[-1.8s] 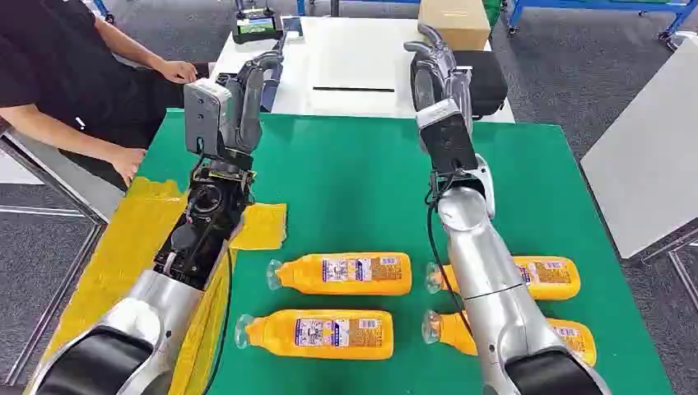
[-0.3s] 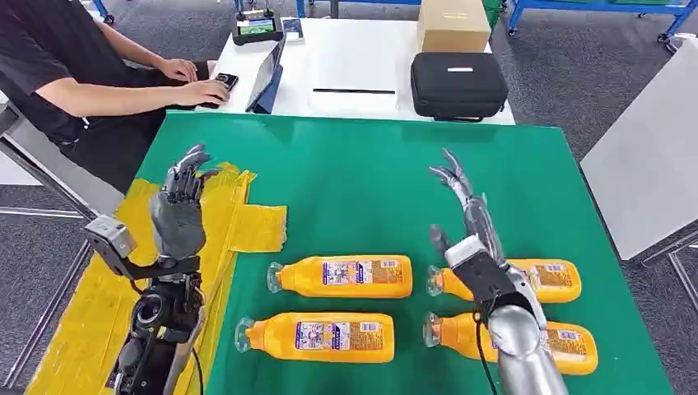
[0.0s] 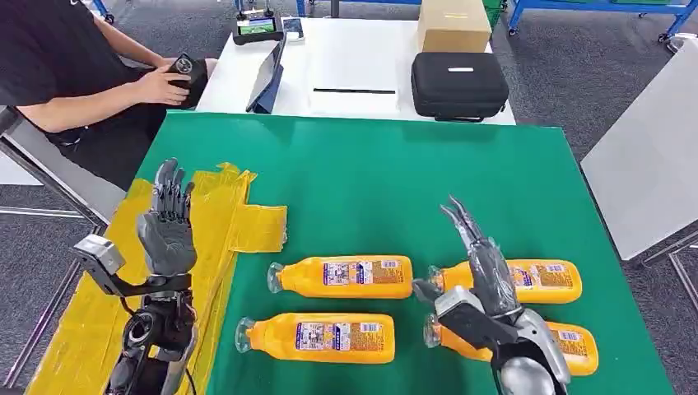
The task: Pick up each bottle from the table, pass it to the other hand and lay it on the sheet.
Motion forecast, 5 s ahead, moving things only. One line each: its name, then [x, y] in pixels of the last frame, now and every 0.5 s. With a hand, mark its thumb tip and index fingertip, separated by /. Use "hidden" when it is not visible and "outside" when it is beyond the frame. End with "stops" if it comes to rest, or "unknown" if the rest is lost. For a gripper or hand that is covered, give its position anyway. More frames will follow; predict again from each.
orange detergent bottle: [514, 340] [514, 340] [514, 340] [514, 340] [514, 340] [518, 342] [521, 355] [524, 361] [512, 355] [524, 353] [541, 264]
orange detergent bottle: [320, 337] [320, 337] [320, 337] [320, 337] [320, 337] [321, 340] [323, 346] [324, 350] stops
black smartphone: [181, 74] [161, 73] [147, 64] [138, 50] [130, 46] [130, 46] [130, 53] [126, 49] stops
left robot hand: [190, 185]/[181, 166] [180, 198]/[169, 182] [174, 206]/[163, 191] [172, 207]/[162, 193] [173, 206]/[162, 191] [173, 201]/[162, 187] [171, 200]/[161, 188] [174, 199]/[163, 187] [174, 198]/[164, 185] [168, 197]/[156, 185] [184, 189]/[173, 177]
right robot hand: [414, 284]/[441, 206] [455, 326]/[475, 256] [489, 353]/[512, 294] [502, 360]/[529, 307] [502, 364]/[525, 314] [504, 367]/[523, 319] [507, 376]/[520, 325] [510, 379]/[523, 338] [506, 375]/[513, 334] [528, 383]/[541, 334] [521, 295]/[574, 257]
human hand on the left: [173, 65]/[191, 77] [150, 67]/[169, 79] [132, 60]/[154, 73] [123, 49]/[146, 59] [120, 47]/[140, 53] [120, 48]/[138, 53] [121, 53]/[138, 60] [117, 51]/[133, 57] stops
human hand on the right: [177, 72]/[191, 80] [175, 75]/[193, 81] [173, 76]/[193, 82] [135, 60]/[149, 69] [109, 52]/[118, 59] [106, 51]/[117, 59] [107, 56]/[118, 64] [103, 52]/[114, 60] stops

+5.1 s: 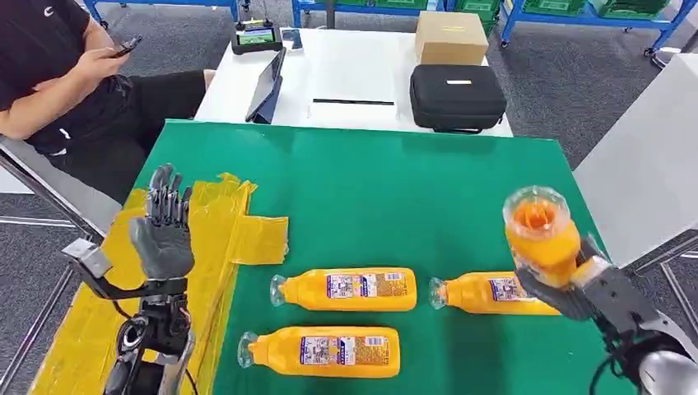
orange detergent bottle: [544, 242] [348, 94] [286, 127] [259, 168] [248, 200] [243, 210] [242, 206] [247, 192] [247, 189] [244, 192] [240, 196]
left robot hand: [189, 188]/[178, 175] [229, 176]/[225, 146] [246, 189]/[225, 151] [245, 190]/[219, 162] [222, 197]/[195, 158] [209, 199]/[204, 161] [203, 197]/[216, 164] [208, 175]/[215, 148] [207, 168]/[216, 154] [207, 170]/[216, 158] [207, 173]/[215, 160]
right robot hand: [518, 273]/[580, 238] [350, 140]/[380, 96] [301, 167]/[316, 122] [279, 198]/[291, 153] [266, 227]/[265, 179] [263, 237]/[256, 184] [263, 234]/[254, 179] [267, 221]/[265, 172] [268, 218]/[267, 171] [265, 225]/[268, 170] [261, 233]/[270, 169]

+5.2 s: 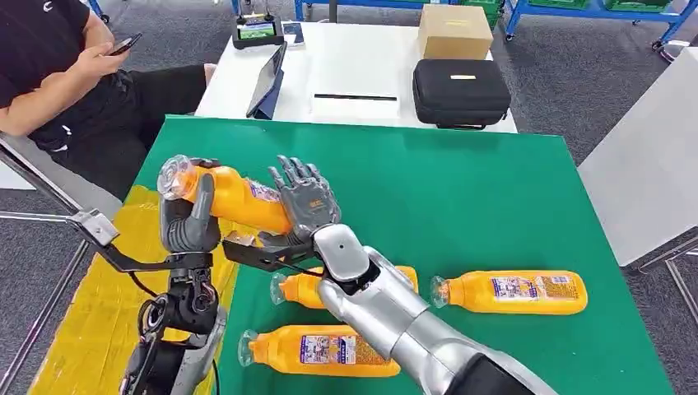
orange detergent bottle: [239, 197] [214, 194] [147, 180] [175, 207] [201, 233] [203, 231] [196, 218] [177, 198] [183, 189] [235, 193] [280, 198]
black smartphone: [123, 45] [122, 44] [120, 43] [121, 44] [126, 48] [132, 52] [138, 56] [153, 55] [202, 70] [225, 98] [224, 99]
left robot hand: [207, 175]/[215, 161] [181, 169]/[181, 155] [144, 158]/[122, 145] [203, 207]/[198, 175] [254, 255]/[258, 220] [254, 248]/[251, 213] [235, 221]/[221, 176] [190, 185]/[153, 158] [183, 180]/[148, 156] [222, 206]/[197, 157] [242, 211]/[227, 170]
right robot hand: [260, 236]/[270, 168] [284, 228]/[307, 169] [313, 218]/[337, 156] [336, 221]/[358, 157] [349, 228]/[368, 163] [341, 249]/[353, 188] [325, 281]/[326, 228] [315, 305]/[315, 237] [317, 312]/[310, 238] [314, 309]/[307, 233] [307, 310]/[299, 233]
human hand on the left: [112, 46]/[130, 52] [110, 45]/[129, 52] [108, 44]/[126, 50] [111, 45]/[128, 51] [115, 49]/[134, 56] [122, 53]/[140, 61] [131, 56]/[145, 65] [146, 59]/[162, 60] [204, 65]/[214, 81] [225, 95]/[234, 107] [205, 129]/[214, 140]
human hand on the right: [99, 47]/[111, 55] [99, 46]/[111, 54] [98, 45]/[110, 52] [99, 45]/[111, 53] [103, 49]/[116, 56] [108, 56]/[122, 64] [112, 64]/[127, 74] [139, 81]/[154, 86] [147, 83]/[163, 87] [149, 86]/[163, 91] [151, 88]/[164, 94]

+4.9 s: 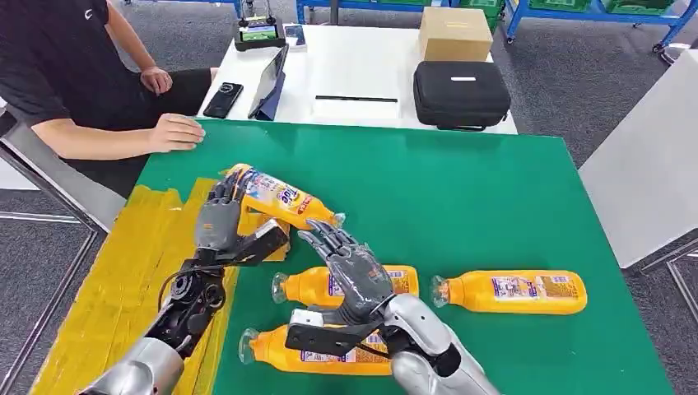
orange detergent bottle: [281, 199] [276, 197] [222, 146] [191, 100] [219, 103] [219, 107] [217, 111] [215, 115] [217, 105] stops
orange detergent bottle: [324, 351] [324, 351] [324, 350] [325, 348] [326, 344] [323, 345] [322, 344] [317, 342] [371, 231] [374, 120] [300, 134]
black smartphone: [224, 99] [224, 99] [224, 99] [224, 99] [224, 99] [214, 102] [161, 100] [158, 98] [152, 67] stops
left robot hand: [257, 222]/[245, 176] [181, 168]/[155, 146] [98, 189]/[78, 166] [82, 199]/[62, 176] [79, 204]/[59, 182] [82, 199]/[63, 177] [83, 189]/[64, 168] [85, 188]/[67, 165] [95, 193]/[74, 177] [196, 166]/[188, 147] [220, 160]/[200, 134]
right robot hand: [306, 310]/[299, 232] [310, 311]/[300, 236] [327, 340]/[320, 266] [342, 373]/[331, 301] [358, 384]/[338, 316] [356, 376]/[338, 314] [356, 370]/[336, 315] [348, 366]/[335, 313] [374, 292]/[405, 228] [389, 175]/[412, 110] [339, 182]/[337, 121]
human hand on the left: [197, 121]/[205, 133] [237, 160]/[248, 169] [195, 136]/[197, 162] [177, 121]/[189, 147] [212, 130]/[221, 157] [203, 99]/[216, 109] [160, 97]/[171, 105] [156, 99]/[167, 104] [133, 68]/[157, 80] [135, 67]/[160, 74] [143, 65]/[158, 77]

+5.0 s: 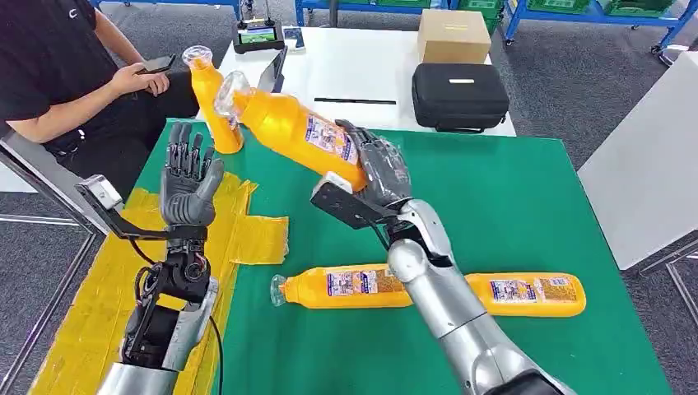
orange detergent bottle: [300, 134] [244, 152] [232, 164] [220, 177] [216, 181] [182, 165] [174, 171] [197, 203] [209, 219] [214, 224] [209, 217]
black smartphone: [154, 65] [152, 64] [151, 63] [150, 61] [150, 61] [151, 61] [151, 59] [151, 56] [156, 65] [166, 82] [173, 94]
left robot hand: [220, 160]/[200, 134] [219, 161]/[205, 137] [229, 164]/[226, 145] [239, 167]/[246, 152] [239, 169]/[250, 156] [218, 163]/[191, 145] [208, 180]/[170, 153] [215, 218]/[202, 180] [222, 232]/[217, 190] [228, 231]/[220, 189] [211, 216]/[202, 173]
right robot hand: [339, 182]/[337, 121] [281, 203]/[284, 134] [273, 210]/[268, 143] [265, 217]/[252, 153] [263, 221]/[248, 157] [274, 240]/[277, 178] [291, 257]/[305, 196] [307, 266]/[318, 206] [322, 279]/[329, 218] [338, 296]/[339, 233] [348, 303]/[346, 244]
human hand on the left: [143, 65]/[158, 77] [140, 63]/[159, 75] [139, 62]/[159, 73] [138, 60]/[158, 71] [139, 60]/[157, 71] [138, 61]/[158, 70] [139, 59]/[159, 68] [142, 57]/[159, 64] [144, 72]/[158, 81] [145, 99]/[155, 111] [146, 126]/[154, 141]
human hand on the right: [146, 83]/[160, 94] [145, 82]/[159, 93] [145, 81]/[159, 92] [145, 81]/[159, 92] [145, 81]/[159, 92] [146, 81]/[160, 93] [146, 82]/[160, 93] [146, 81]/[160, 92] [154, 80]/[165, 95] [168, 79]/[172, 100] [177, 81]/[177, 105]

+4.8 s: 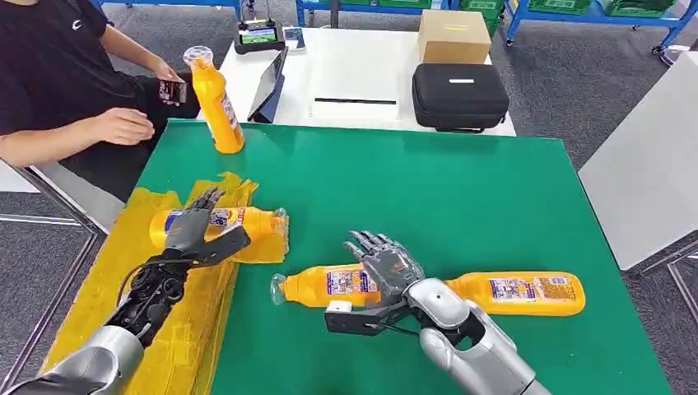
orange detergent bottle: [217, 228] [197, 200] [182, 160] [159, 133] [183, 128] [191, 128] stops
orange detergent bottle: [346, 285] [345, 279] [345, 274] [345, 273] [337, 239] [327, 187] [293, 179] [265, 182] [244, 190] [237, 204] [236, 211]
black smartphone: [172, 92] [174, 96] [176, 100] [160, 86] [139, 62] [133, 58] [121, 53] [114, 52] stops
left robot hand: [232, 230]/[221, 189] [180, 194]/[172, 151] [136, 163]/[133, 121] [135, 165]/[138, 131] [175, 187]/[170, 166] [206, 185]/[197, 169] [241, 184]/[229, 168] [261, 182]/[245, 163] [260, 182]/[247, 161] [256, 193]/[244, 170] [255, 200]/[244, 178]
right robot hand: [347, 306]/[345, 242] [350, 300]/[348, 246] [352, 295]/[351, 249] [353, 294]/[353, 249] [358, 268]/[358, 219] [355, 230]/[356, 175] [321, 218]/[324, 169] [296, 221]/[299, 172] [278, 230]/[274, 177] [270, 246]/[266, 192] [268, 255]/[265, 202]
human hand on the left: [146, 116]/[154, 130] [146, 142]/[154, 158] [155, 152]/[166, 180] [160, 150]/[179, 181] [182, 155]/[200, 181] [188, 156]/[202, 180] [188, 156]/[203, 180] [188, 156]/[204, 181] [188, 156]/[202, 180] [186, 156]/[198, 180] [185, 156]/[196, 180]
human hand on the right: [176, 79]/[177, 103] [178, 83]/[177, 107] [181, 87]/[178, 111] [161, 72]/[164, 95] [139, 48]/[143, 69] [132, 43]/[134, 65] [123, 38]/[124, 59] [117, 36]/[119, 60] stops

